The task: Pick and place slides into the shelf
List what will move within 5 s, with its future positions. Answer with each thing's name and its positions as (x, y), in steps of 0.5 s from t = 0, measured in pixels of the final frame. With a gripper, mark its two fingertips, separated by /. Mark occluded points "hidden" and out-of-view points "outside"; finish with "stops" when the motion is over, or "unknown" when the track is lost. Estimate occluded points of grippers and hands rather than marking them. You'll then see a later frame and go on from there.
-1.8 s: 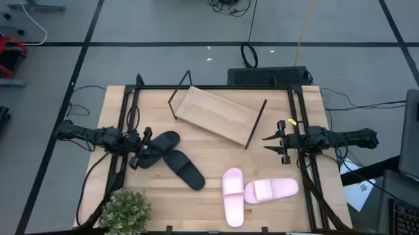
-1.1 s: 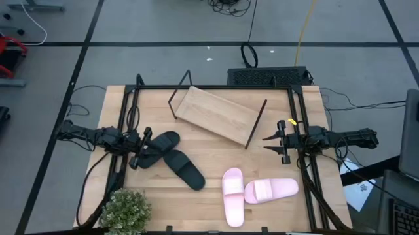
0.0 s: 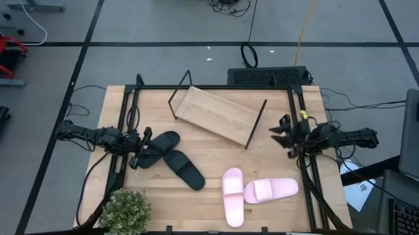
robot's left gripper: (162, 150)/(160, 155) (162, 150)/(160, 155) (160, 144)/(158, 149) (142, 125)/(138, 128) (140, 120)/(136, 124) (154, 148)/(155, 153) (153, 149)/(152, 154) (154, 143)/(153, 149) (156, 145)/(154, 151) stops
robot's right gripper: (269, 136)/(268, 131) (301, 114)/(297, 109) (299, 113)/(295, 105) (299, 119)/(294, 110) (302, 117)/(298, 108) (300, 117)/(297, 108) (299, 114)/(295, 105) (295, 115)/(292, 106) stops

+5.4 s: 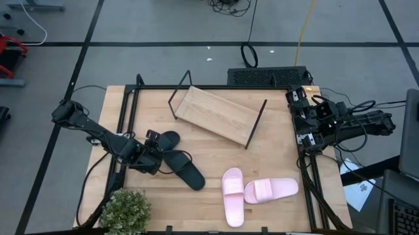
black slide sandal: (158, 149) (158, 149) (158, 149) (158, 149) (159, 149) (161, 148) (157, 151) (167, 143) (189, 125) (202, 105) (199, 91)
robot's left gripper: (158, 147)/(156, 151) (159, 146)/(157, 151) (159, 144)/(157, 148) (159, 145)/(157, 149) (159, 144)/(157, 149) (167, 144)/(166, 147) (160, 147)/(160, 147) (160, 137)/(160, 137) (190, 117)/(190, 117) (208, 95)/(208, 95) (200, 82)/(200, 82)
robot's right gripper: (296, 115)/(292, 106) (296, 115)/(292, 106) (296, 115)/(292, 106) (295, 115)/(292, 106) (296, 115)/(292, 106) (296, 115)/(292, 106) (296, 115)/(292, 106) (295, 115)/(291, 107) (292, 116)/(289, 107) (293, 109)/(290, 100) (297, 103)/(295, 95)

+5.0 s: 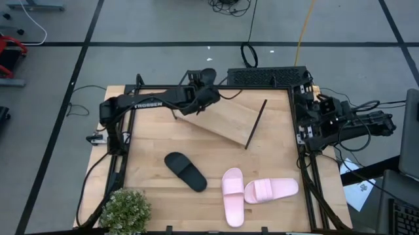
black slide sandal: (199, 91) (197, 95) (195, 99) (194, 98) (192, 100) (190, 102) (192, 101) (189, 103) stops
robot's left gripper: (200, 82)/(200, 82) (202, 90)/(202, 90) (199, 90)/(199, 90) (196, 90)/(196, 90) (195, 93)/(195, 93) (194, 94)/(194, 94) (195, 93)/(195, 93) (192, 96)/(192, 96) (194, 97)/(194, 99) (194, 96)/(194, 100) (195, 96)/(194, 103)

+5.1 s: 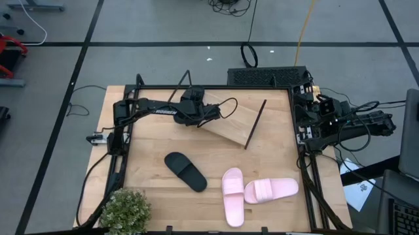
robot's left gripper: (196, 97)/(194, 103) (190, 97)/(190, 105) (180, 118)/(183, 127) (168, 124)/(172, 133) (160, 124)/(163, 132) (158, 129)/(161, 138) (164, 147)/(166, 157) (164, 160)/(167, 169) (167, 153)/(171, 160) (178, 161)/(182, 168) (185, 166)/(189, 173)
robot's right gripper: (296, 104)/(295, 95) (296, 104)/(295, 95) (286, 114)/(283, 106) (235, 142)/(232, 133) (196, 166)/(193, 157) (189, 168)/(186, 160) (190, 166)/(188, 158) (205, 141)/(205, 131) (212, 148)/(211, 139) (212, 138)/(212, 129) (211, 132)/(211, 123)

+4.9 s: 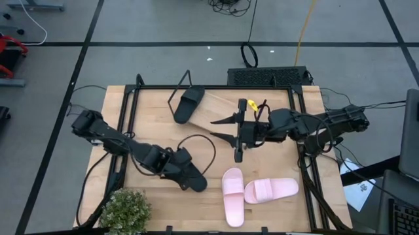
black slide sandal: (185, 172) (185, 172) (185, 172) (185, 172) (185, 171) (185, 171) (187, 171) (191, 171) (199, 161) (205, 143) (213, 125)
robot's left gripper: (184, 166)/(189, 173) (185, 169)/(190, 175) (183, 168)/(188, 174) (181, 167)/(187, 173) (174, 164)/(177, 167) (176, 165)/(176, 165) (175, 160)/(175, 160) (184, 161)/(184, 161) (195, 153)/(195, 153) (204, 132)/(204, 132) (213, 113)/(213, 113)
robot's right gripper: (211, 132)/(211, 123) (211, 133)/(211, 124) (211, 134)/(211, 125) (211, 134)/(211, 125) (211, 134)/(211, 125) (211, 134)/(211, 125) (211, 134)/(211, 125) (211, 133)/(211, 124) (213, 118)/(216, 108) (228, 99)/(234, 90) (230, 93)/(236, 84)

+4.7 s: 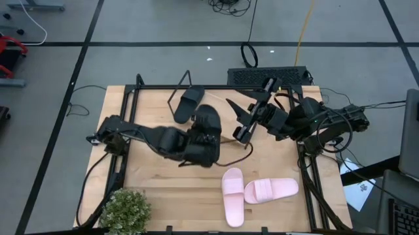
black slide sandal: (208, 134) (217, 119) (222, 117) (213, 114) (209, 112) (209, 111) (209, 110) stops
robot's left gripper: (208, 124)/(208, 124) (218, 109)/(218, 109) (224, 106)/(224, 106) (213, 103)/(213, 103) (211, 102)/(211, 102) (210, 97)/(210, 97) (210, 100)/(210, 100) (208, 102)/(208, 102) stops
robot's right gripper: (229, 97)/(234, 87) (231, 87)/(238, 79) (252, 75)/(260, 68) (257, 67)/(265, 60) (250, 68)/(258, 62) (246, 64)/(254, 58) (244, 64)/(252, 58) (243, 65)/(251, 59) (240, 68)/(247, 62) (239, 70)/(246, 63) (237, 71)/(245, 65)

